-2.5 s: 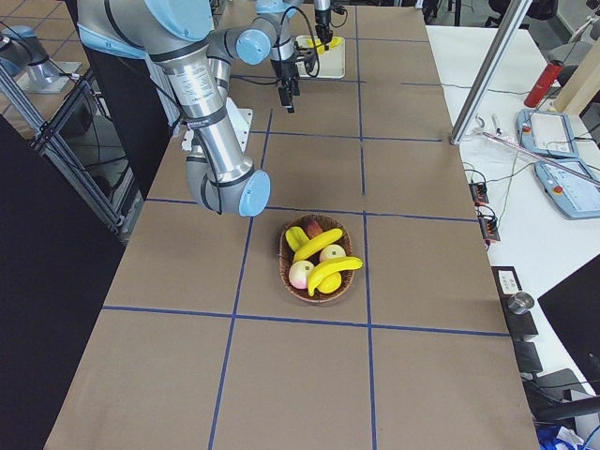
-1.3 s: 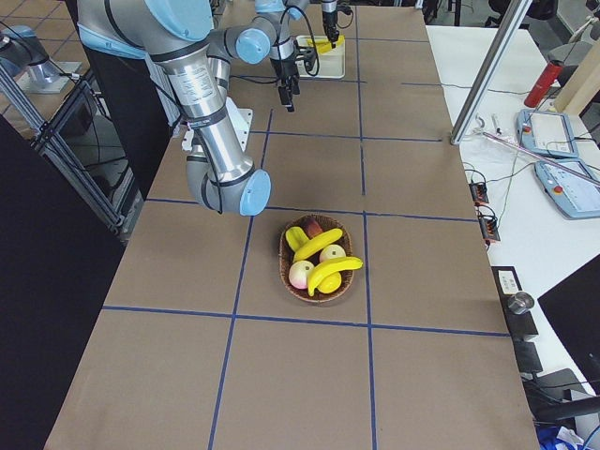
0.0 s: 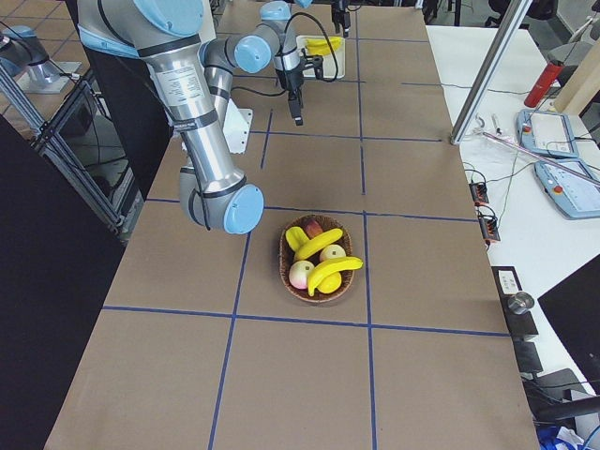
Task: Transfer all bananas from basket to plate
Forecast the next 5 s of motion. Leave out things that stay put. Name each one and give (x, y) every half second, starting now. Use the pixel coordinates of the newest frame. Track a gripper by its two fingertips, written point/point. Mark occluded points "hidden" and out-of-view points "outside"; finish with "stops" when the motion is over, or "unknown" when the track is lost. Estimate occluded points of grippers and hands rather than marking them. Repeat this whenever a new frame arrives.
curved yellow banana: (331, 269) (331, 269) (331, 269) (331, 269) (331, 269) (331, 269) (331, 269) (331, 269) (331, 267) (334, 247) (337, 227)
robot's left gripper: (336, 35)/(343, 39) (336, 52)/(344, 57) (328, 69)/(335, 75) stops
robot's right gripper: (300, 109)/(300, 125) (311, 129)/(316, 145) (322, 164)/(332, 182) (321, 222)/(334, 242) (318, 261)/(330, 284) (316, 266)/(328, 288) (318, 262)/(330, 284) (317, 262)/(330, 284) (318, 269)/(327, 285) (316, 265)/(322, 275) (314, 242)/(320, 252)

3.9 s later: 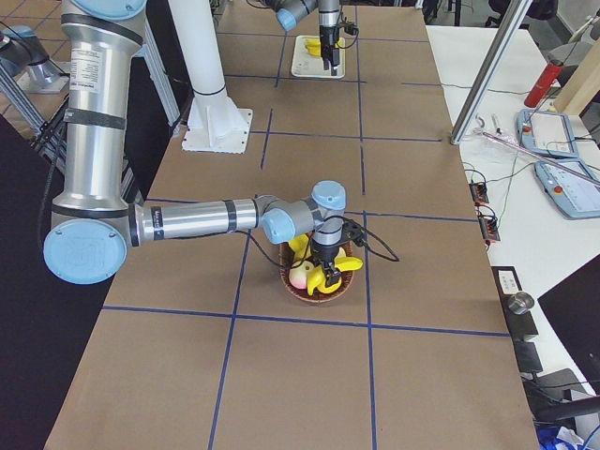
curved yellow banana: (331, 269) (334, 249) (337, 229) (335, 199) (326, 158) (318, 117) (312, 88) (311, 81) (310, 77) (310, 76) (314, 79)
robot's left gripper: (325, 71)/(332, 77) (325, 71)/(332, 77) (325, 71)/(332, 77) (325, 71)/(332, 77) (326, 72)/(335, 73) (330, 72)/(341, 68) (330, 74)/(342, 69) (326, 78)/(338, 74) (320, 80)/(331, 76) (319, 82)/(327, 79) (320, 81)/(325, 78)
robot's right gripper: (317, 268)/(328, 286) (317, 266)/(322, 276) (313, 246)/(318, 256) (336, 189)/(341, 198) (324, 127)/(327, 135) (304, 102)/(306, 110) (297, 84)/(300, 93) (298, 77)/(300, 86) stops

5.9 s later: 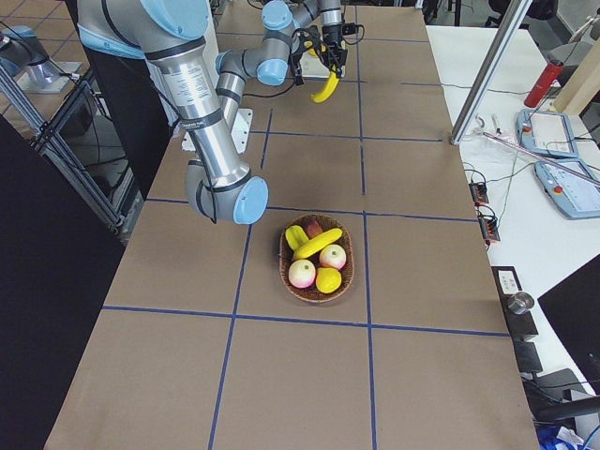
curved yellow banana: (327, 87) (334, 68) (333, 64) stops
robot's left gripper: (332, 79)/(337, 79) (339, 60)/(344, 60) (330, 53)/(334, 54) (322, 40)/(325, 43) (322, 42)/(324, 45) (321, 44)/(324, 48) (320, 40)/(327, 48) (325, 34)/(332, 41) (334, 34)/(341, 39) (333, 39)/(340, 44) (333, 42)/(340, 47)
robot's right gripper: (296, 59)/(301, 82) (302, 65)/(307, 88) (307, 74)/(310, 97) (308, 79)/(311, 101) (310, 81)/(313, 103) (310, 82)/(313, 104) (312, 84)/(314, 106) (322, 103)/(323, 124) (326, 155)/(329, 176) (321, 194)/(325, 218) (317, 223)/(325, 246)

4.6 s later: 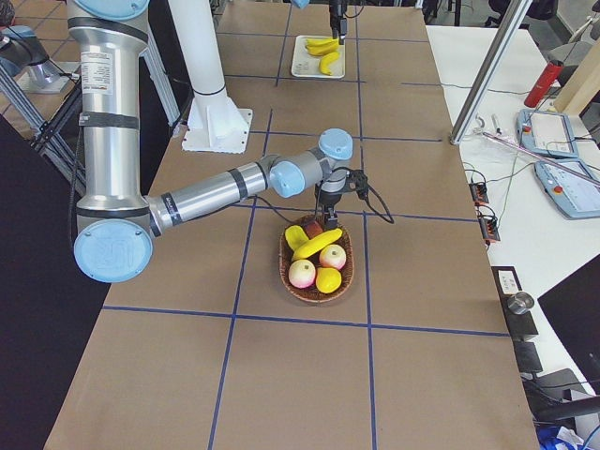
straighter yellow banana: (318, 244) (318, 244) (318, 244) (318, 244) (318, 244) (320, 238) (322, 230) (329, 203) (339, 160) (334, 119) (325, 91)
robot's left gripper: (333, 40)/(340, 46) (333, 42)/(340, 47) (333, 42)/(339, 47) (333, 42)/(340, 46) (333, 42)/(340, 46) (333, 42)/(340, 46) (334, 42)/(340, 46) (334, 42)/(341, 46) (332, 47)/(340, 51) (331, 53)/(340, 51) (330, 59)/(339, 54)
robot's right gripper: (321, 205)/(326, 228) (315, 227)/(323, 248) (311, 237)/(320, 256) (310, 235)/(318, 254) (309, 237)/(316, 255) (309, 238)/(314, 249) (311, 226)/(316, 238) (316, 208)/(322, 220) (330, 151)/(334, 163) (328, 105)/(329, 117) (313, 87)/(315, 97)

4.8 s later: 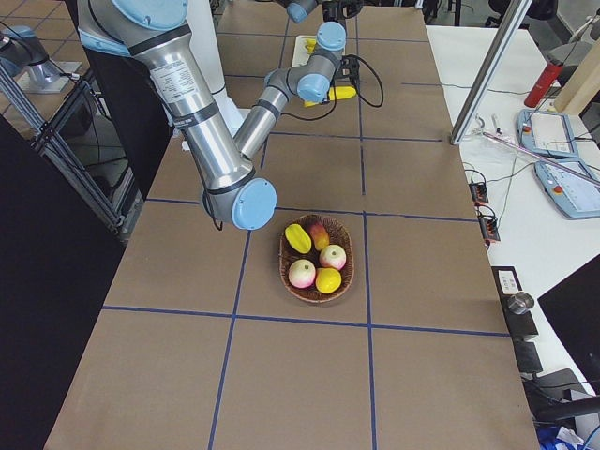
straighter yellow banana: (331, 96) (317, 85) (312, 80) (308, 75) (307, 75) (308, 74) (319, 70) (325, 55) (326, 45) stops
robot's left gripper: (330, 57)/(340, 53) (328, 63)/(337, 58) (321, 72)/(329, 68) (314, 78)/(322, 74) (316, 80)/(319, 79) (316, 80)/(320, 79) (325, 74)/(330, 74) (332, 57)/(336, 58) (325, 46)/(330, 48) (322, 48)/(326, 51) (320, 44)/(330, 50)
robot's right gripper: (320, 91)/(321, 102) (306, 81)/(308, 92) (301, 74)/(303, 85) (300, 74)/(302, 84) (299, 73)/(301, 83) (297, 66)/(301, 86) (297, 67)/(302, 90) (307, 80)/(310, 103) (312, 92)/(314, 115) stops

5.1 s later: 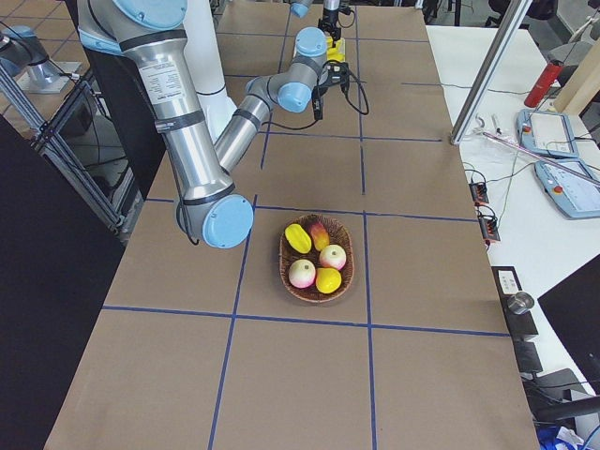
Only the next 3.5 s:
robot's left gripper: (320, 42)/(331, 49) (332, 26)/(338, 33) (337, 8)/(338, 16) outside/(333, 1) stops
robot's right gripper: (317, 95)/(319, 118) (331, 124)/(332, 147) (337, 186)/(343, 211) (332, 247)/(338, 277) (335, 264)/(341, 296) (325, 290)/(326, 325) stops

